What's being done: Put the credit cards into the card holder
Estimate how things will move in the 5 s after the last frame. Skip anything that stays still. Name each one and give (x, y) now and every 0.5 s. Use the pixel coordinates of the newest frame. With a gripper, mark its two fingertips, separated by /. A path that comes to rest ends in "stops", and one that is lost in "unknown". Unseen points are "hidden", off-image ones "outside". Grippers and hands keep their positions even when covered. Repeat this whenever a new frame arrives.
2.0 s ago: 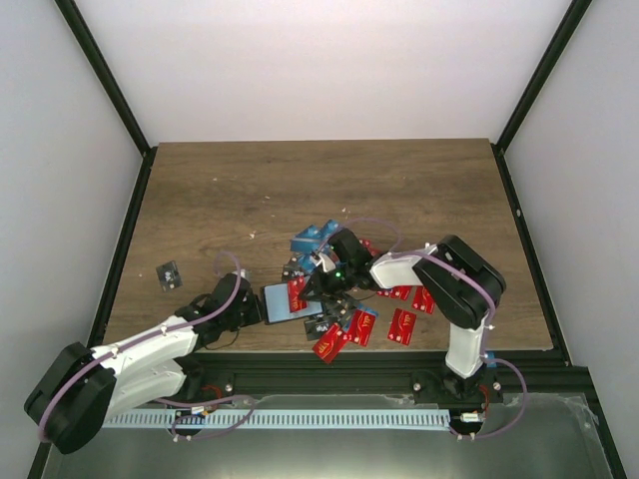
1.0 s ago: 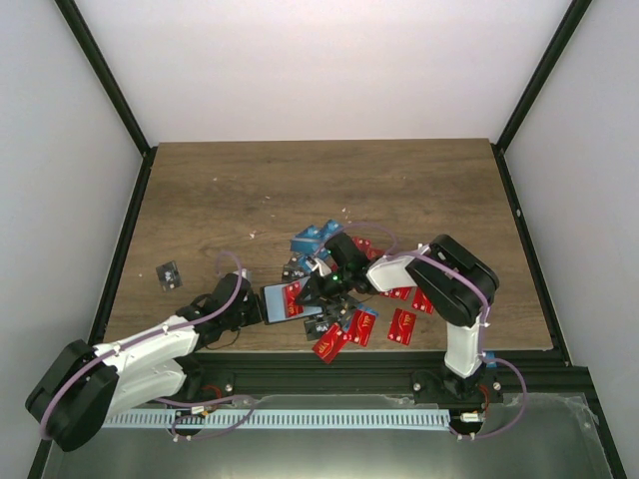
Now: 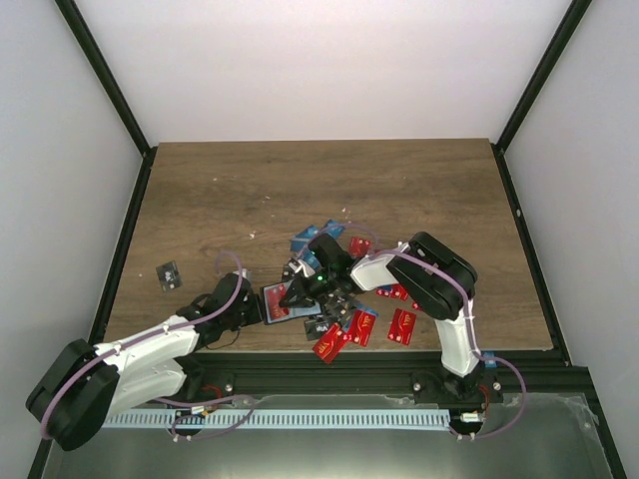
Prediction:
red VIP card: (330, 342) (330, 342) (330, 342) (330, 342) (330, 342) (330, 342) (330, 343) (329, 343) (325, 341) (333, 315) (341, 289)
robot's left gripper: (263, 306)/(265, 305) (263, 306)/(265, 305) (263, 306)/(264, 305) (264, 302)/(266, 302) (292, 314)/(300, 316) (305, 324)/(312, 328) (303, 320)/(310, 323) (301, 322)/(308, 325) (302, 323)/(308, 326) (302, 316)/(309, 320) (306, 308)/(316, 318)
robot's right gripper: (280, 306)/(280, 306) (280, 306)/(285, 308) (279, 304)/(292, 306) (282, 292)/(308, 292) (319, 318)/(348, 325) (322, 338)/(348, 349) (320, 345)/(340, 356) (321, 346)/(335, 356) (328, 351)/(330, 353) (328, 333)/(328, 333) (341, 300)/(341, 300)

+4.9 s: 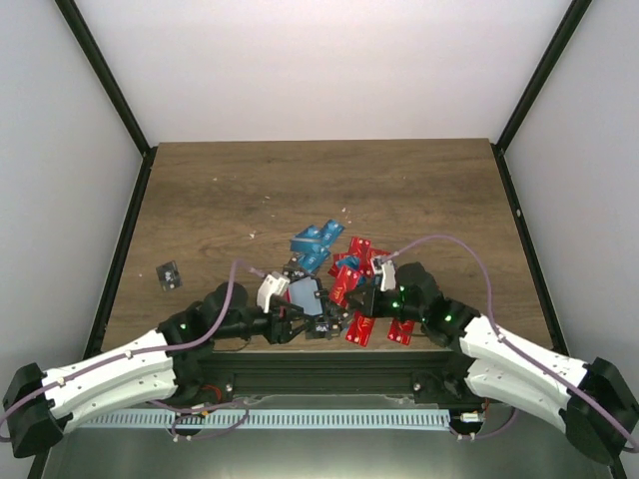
red VIP card: (343, 285) (325, 310) (324, 317) (323, 318) (322, 317) (291, 296) (277, 293) (282, 292) stops
robot's left gripper: (304, 311)/(314, 320) (314, 307)/(318, 316) (315, 309)/(317, 318) (312, 312)/(313, 316) (315, 316)/(315, 316) (279, 289)/(280, 289) (271, 291)/(272, 291) (276, 291)/(277, 291) stops
robot's right gripper: (344, 297)/(344, 297) (330, 320)/(330, 320) (332, 324)/(332, 324) (332, 327)/(332, 327) (329, 328)/(328, 324) (319, 306)/(325, 303) (310, 293)/(317, 293) (315, 296)/(320, 296) (315, 299)/(320, 299) stops

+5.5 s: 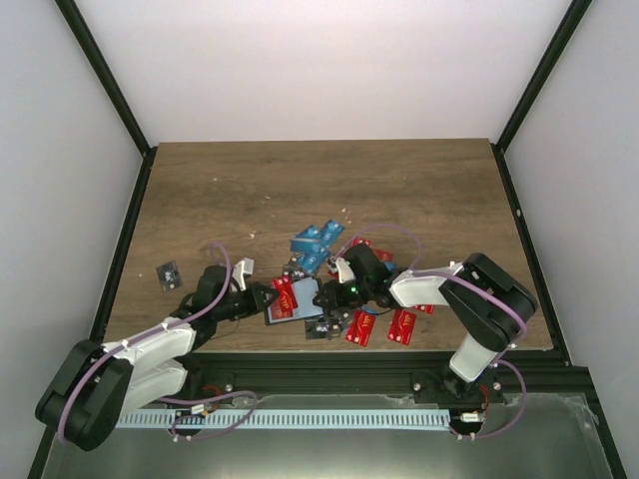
red VIP card: (280, 302) (280, 302) (280, 302) (280, 302) (280, 303) (281, 304) (282, 305) (284, 306) (289, 307) (295, 309) (297, 311)
red VIP card: (285, 293) (285, 294) (285, 294) (286, 297) (287, 301) (290, 303) (295, 303) (300, 301) (304, 301) (308, 303) (311, 305)
black card holder with clear sleeves: (294, 300) (294, 300) (294, 300) (294, 300) (294, 301) (295, 302) (295, 303) (297, 303) (302, 304) (308, 305) (310, 307)
robot's left gripper: (279, 292)/(279, 292) (278, 292)/(279, 292) (279, 293)/(279, 293) (279, 297)/(279, 297) (279, 300)/(279, 300) (284, 302)/(284, 302) (290, 300)/(290, 300) (295, 299)/(296, 299) (299, 298)/(300, 298) (303, 300)/(303, 299) (306, 300)/(306, 300)
robot's right gripper: (314, 301)/(321, 301) (314, 301)/(321, 301) (314, 302)/(321, 302) (314, 302)/(321, 302) (315, 302)/(322, 302) (315, 303)/(322, 303) (315, 303)/(322, 303) (314, 302)/(323, 302) (316, 301)/(328, 301) (328, 298)/(340, 298) (341, 300)/(347, 299)

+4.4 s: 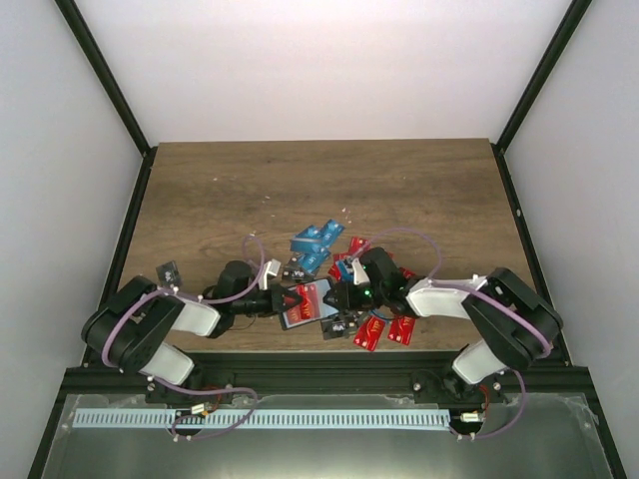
robot's right gripper: (324, 299)/(336, 300) (339, 297)/(345, 296) (334, 300)/(339, 300) (333, 300)/(337, 300) (332, 303)/(335, 303) (332, 304)/(335, 304) (338, 310)/(339, 310) (331, 312)/(331, 312) (336, 312)/(337, 312) (326, 306)/(331, 306) (322, 307)/(328, 307)

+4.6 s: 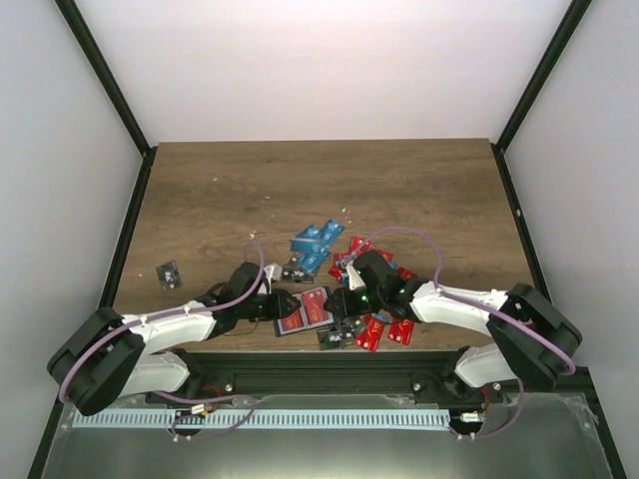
red VIP card: (316, 306) (316, 306) (316, 306) (315, 306) (314, 306) (302, 309) (293, 312) stops
robot's left gripper: (293, 305)/(300, 304) (298, 308)/(300, 308) (302, 311)/(302, 311) (305, 311)/(305, 311) (306, 311)/(306, 311) (293, 296)/(294, 296) (276, 294)/(278, 294) (293, 303)/(295, 304) (303, 311)/(305, 311) (298, 303)/(300, 303) (285, 294)/(287, 294)
robot's right gripper: (325, 306)/(331, 305) (321, 307)/(328, 307) (321, 308)/(329, 308) (321, 309)/(330, 309) (317, 310)/(325, 310) (298, 313)/(306, 312) (277, 312)/(288, 310) (307, 303)/(320, 300) (312, 304)/(327, 302) (323, 294)/(339, 293) (316, 297)/(331, 296)

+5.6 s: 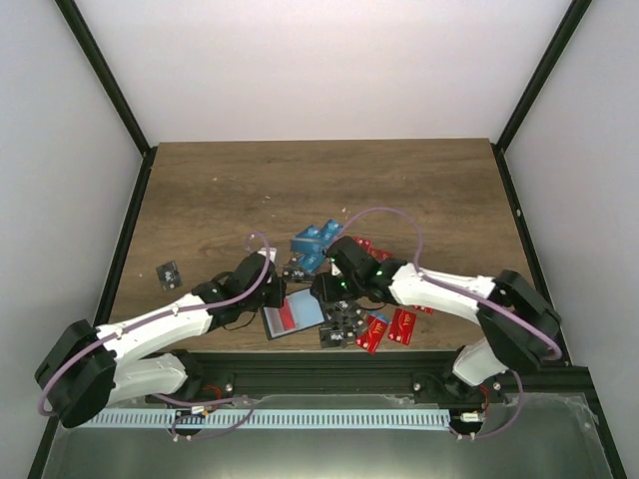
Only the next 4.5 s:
robot's left gripper: (282, 285)/(285, 285) (317, 292)/(322, 294) (337, 294)/(342, 296) (328, 296)/(335, 299) (325, 300)/(331, 303) (322, 301)/(329, 304) (327, 303)/(333, 306) (335, 314)/(341, 318) (348, 316)/(354, 319) (358, 325)/(363, 330)
robot's right gripper: (311, 291)/(326, 289) (352, 303)/(382, 308) (360, 297)/(395, 308) (368, 275)/(400, 281) (373, 278)/(395, 281) (373, 278)/(390, 281) (362, 303)/(381, 306) (360, 343)/(381, 350) (359, 347)/(377, 357) (362, 349)/(371, 355)

